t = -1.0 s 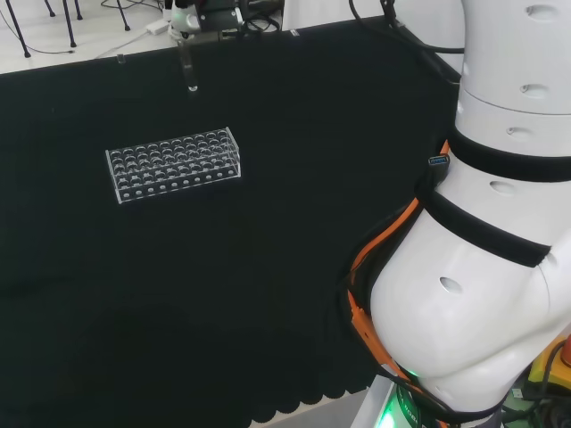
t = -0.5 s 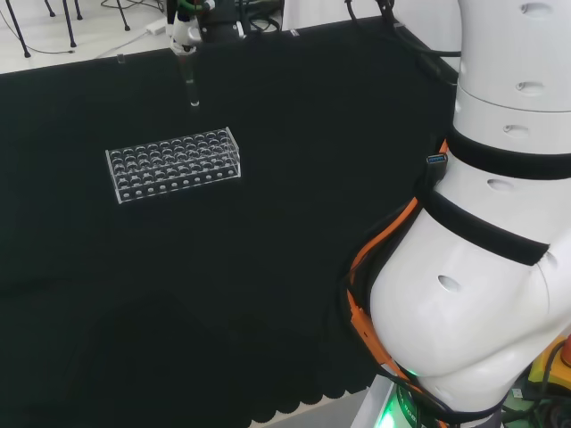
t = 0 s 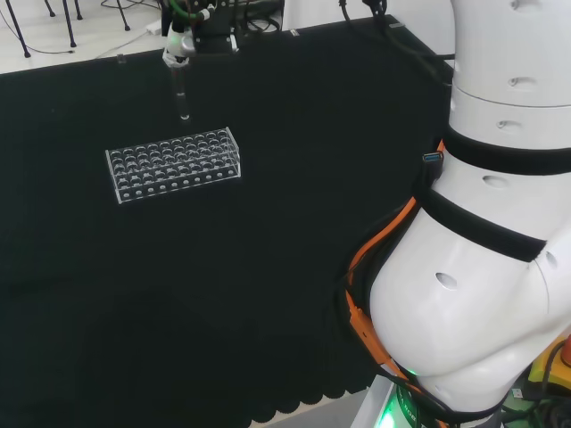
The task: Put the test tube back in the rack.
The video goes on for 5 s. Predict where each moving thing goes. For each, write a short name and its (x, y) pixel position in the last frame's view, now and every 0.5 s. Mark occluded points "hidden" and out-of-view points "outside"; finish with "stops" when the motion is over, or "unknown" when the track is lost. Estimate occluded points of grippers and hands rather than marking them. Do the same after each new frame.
clear glass test tube: (179, 91) (176, 104) (168, 113) (166, 120) (167, 127) (167, 130) (169, 133) (168, 135) (167, 136) stops
robot's hand: (181, 52) (175, 66) (170, 78) (156, 82) (165, 93) (160, 89) (163, 92) (167, 96) (160, 96) stops

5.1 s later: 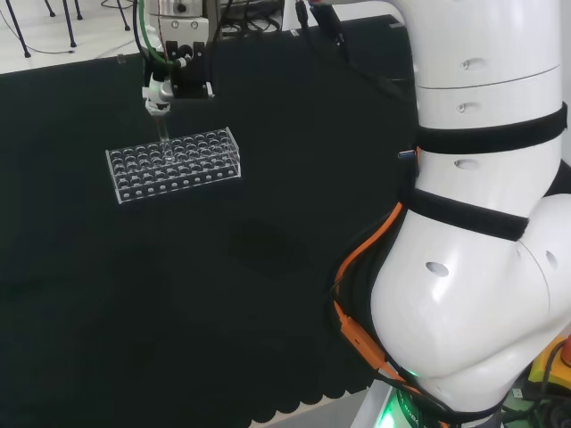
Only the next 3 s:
clear glass test tube: (164, 137) (166, 143) (167, 150) (167, 155) (166, 160) (163, 162) (161, 164)
robot's hand: (161, 101) (164, 108) (167, 116) (166, 121) (164, 130) (163, 134) (151, 124)

